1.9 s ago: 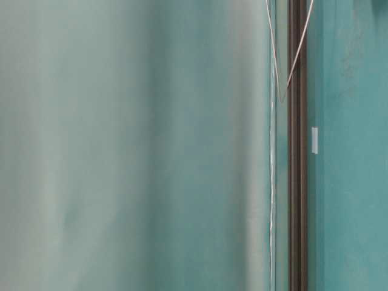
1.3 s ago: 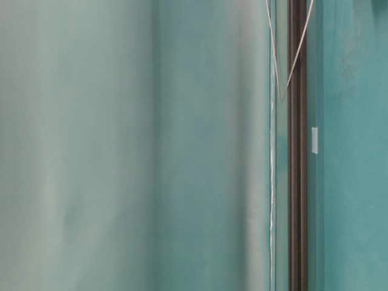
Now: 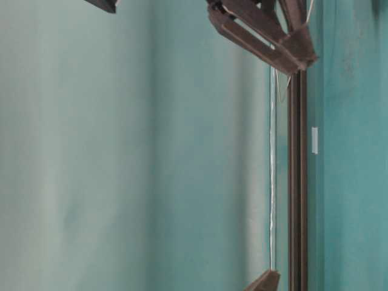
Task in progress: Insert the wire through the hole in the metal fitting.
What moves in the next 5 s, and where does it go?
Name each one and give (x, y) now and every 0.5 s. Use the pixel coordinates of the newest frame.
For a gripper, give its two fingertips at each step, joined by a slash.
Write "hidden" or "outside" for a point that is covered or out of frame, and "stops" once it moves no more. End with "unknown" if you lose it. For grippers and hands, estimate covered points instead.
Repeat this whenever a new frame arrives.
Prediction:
thin white wire: (292, 70) (292, 70) (292, 70) (292, 70) (292, 70) (292, 70) (292, 70) (297, 64) (307, 65) (304, 60) (302, 49)
left gripper: (278, 273)/(274, 271) (290, 273)/(286, 271) (292, 274)/(288, 271) (294, 274)/(290, 271) (295, 274)/(290, 271) (294, 274)/(290, 271) (294, 274)/(290, 271) (294, 273)/(290, 271) (285, 272)/(280, 270) (282, 276)/(278, 272) outside
right gripper: (293, 72)/(311, 62) (337, 71)/(360, 61) (356, 70)/(372, 60) (375, 69)/(383, 60) outside outside outside (381, 73)/(386, 70) (334, 67)/(339, 64) (313, 53)/(318, 49) outside

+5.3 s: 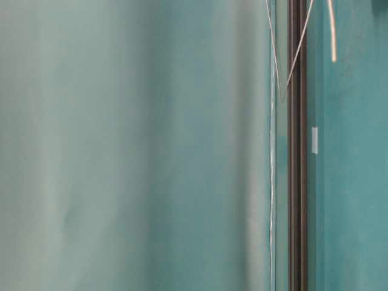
thin white wire: (302, 41) (300, 47) (294, 67) stops

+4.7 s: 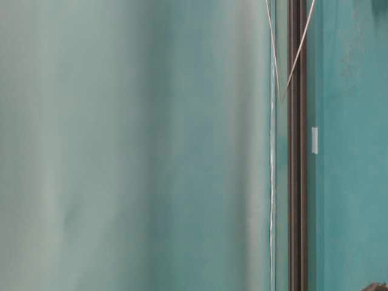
left gripper: (387, 288)/(383, 284) (387, 287)/(381, 282) (386, 285)/(381, 280) (386, 284)/(381, 279) (387, 284)/(382, 279) (387, 284)/(383, 279) (387, 283)/(383, 279) (387, 279)/(382, 275) (387, 269)/(384, 266) outside outside

